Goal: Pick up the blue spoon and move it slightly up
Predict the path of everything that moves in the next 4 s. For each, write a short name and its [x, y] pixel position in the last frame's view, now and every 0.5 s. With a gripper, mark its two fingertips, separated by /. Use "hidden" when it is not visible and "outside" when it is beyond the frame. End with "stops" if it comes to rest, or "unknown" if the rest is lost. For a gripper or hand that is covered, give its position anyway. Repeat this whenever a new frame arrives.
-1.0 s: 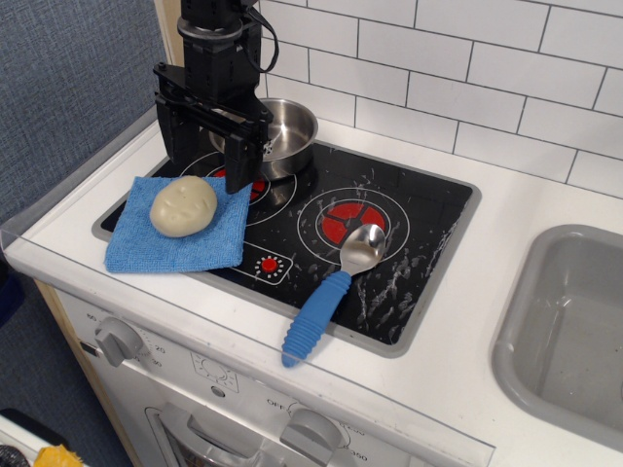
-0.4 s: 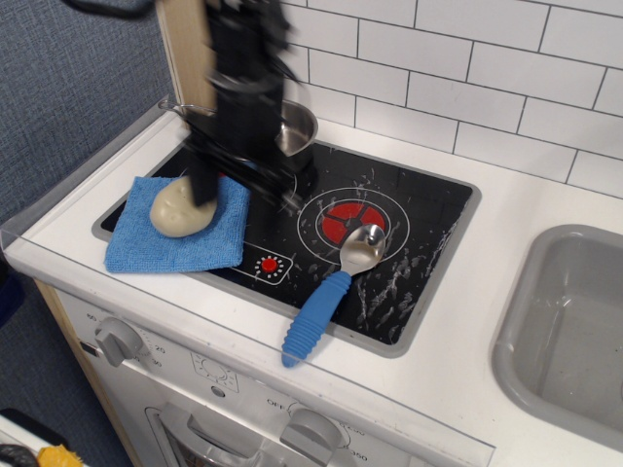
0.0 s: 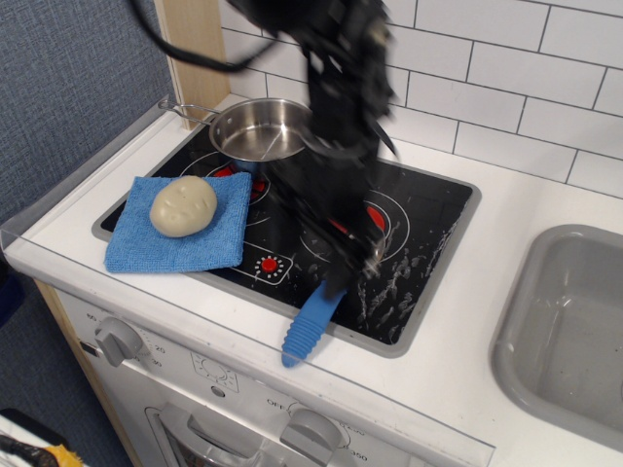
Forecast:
blue-handled spoon: [332, 292] [332, 293] [334, 299] [352, 260] [409, 199] [432, 176] [428, 182] [406, 203] [400, 211]
black robot gripper: [280, 253]/[334, 295] [308, 286]/[347, 321] [323, 301]/[347, 322] [338, 261]/[363, 281] [391, 196]/[423, 211] [411, 181]/[441, 193] [407, 189]/[436, 201] [382, 195]/[426, 215] [365, 185]/[433, 218]

